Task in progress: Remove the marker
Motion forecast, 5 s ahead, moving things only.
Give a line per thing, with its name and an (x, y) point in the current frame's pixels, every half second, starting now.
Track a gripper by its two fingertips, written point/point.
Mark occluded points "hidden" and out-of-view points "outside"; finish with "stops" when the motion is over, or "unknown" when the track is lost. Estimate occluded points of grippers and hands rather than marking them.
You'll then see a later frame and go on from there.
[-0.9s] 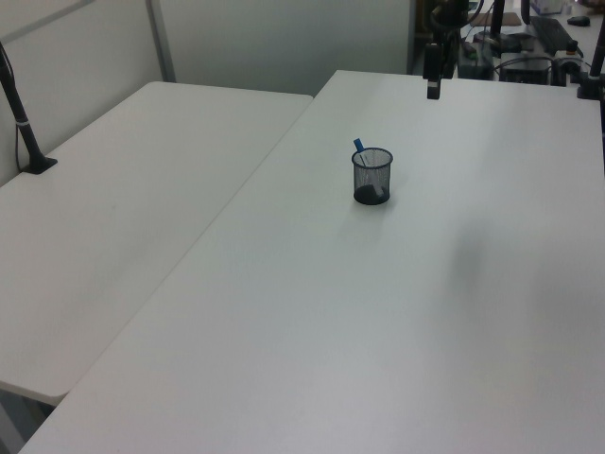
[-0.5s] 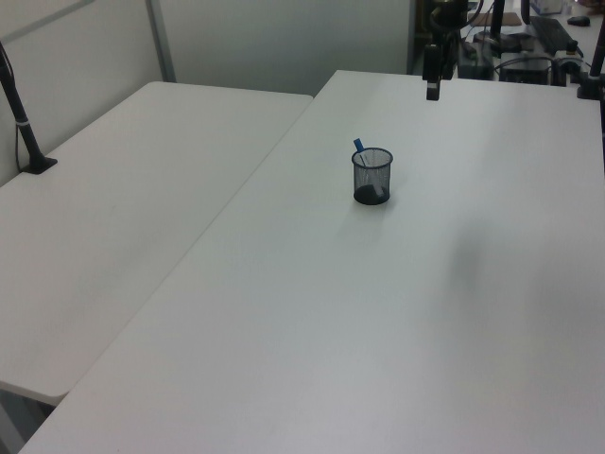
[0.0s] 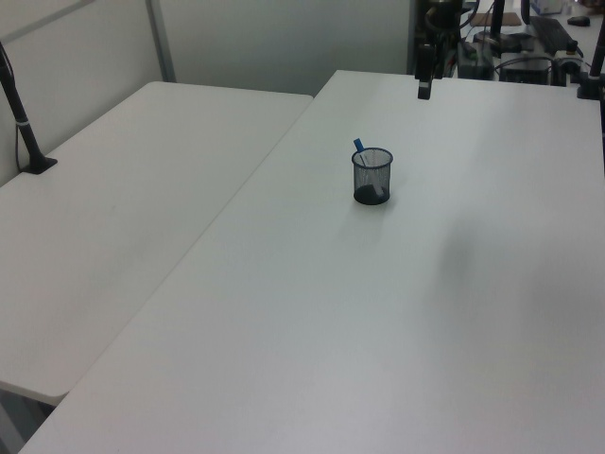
blue-capped white marker: (370, 168) (370, 168) (370, 168) (370, 168) (370, 168) (370, 168) (368, 161) (364, 126) (374, 156) (384, 209) (379, 231)
gripper: (436, 80)/(423, 99) (419, 94)/(405, 114) (398, 105)/(381, 123) (378, 120)/(362, 133) (368, 132)/(353, 144) (360, 148)/(352, 154) (357, 146)/(353, 150) (352, 94)/(348, 97) (355, 130)/(351, 134) (363, 192)/(360, 197) (365, 191)/(356, 207)

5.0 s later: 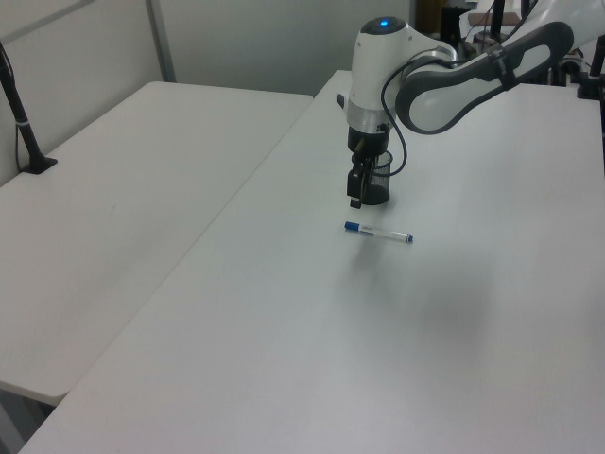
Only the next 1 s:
gripper: (364, 191)/(356, 207) (375, 152)/(362, 176) (427, 100)/(414, 124)

